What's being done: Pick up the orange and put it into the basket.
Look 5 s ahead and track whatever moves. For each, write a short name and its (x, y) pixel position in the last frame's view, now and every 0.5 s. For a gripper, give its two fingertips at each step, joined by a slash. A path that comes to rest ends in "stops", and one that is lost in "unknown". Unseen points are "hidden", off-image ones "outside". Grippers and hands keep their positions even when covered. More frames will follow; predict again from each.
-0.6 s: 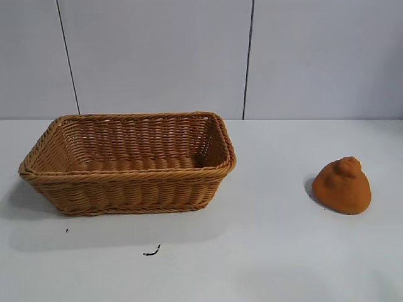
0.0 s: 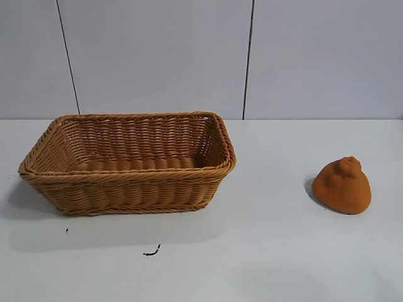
orange with a knobbly top: (342, 186) (342, 186) (342, 186) (342, 186) (342, 186) (343, 175) (346, 155) (340, 127) (311, 82) (213, 83) (172, 131)
black robot gripper: outside outside outside outside (336, 124)/(393, 128) (326, 154)/(379, 154) (336, 149)/(371, 141) (334, 133)/(358, 119) (305, 87)/(332, 70) (208, 89)/(233, 72) (168, 138)/(189, 125)

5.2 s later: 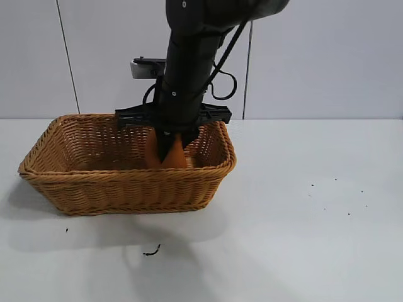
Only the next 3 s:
orange with a knobbly top: (166, 154) (171, 166) stops
black robot gripper: (162, 162)/(181, 150) (143, 134)/(201, 128) (218, 111)/(274, 108) (292, 88)/(348, 88) outside outside outside

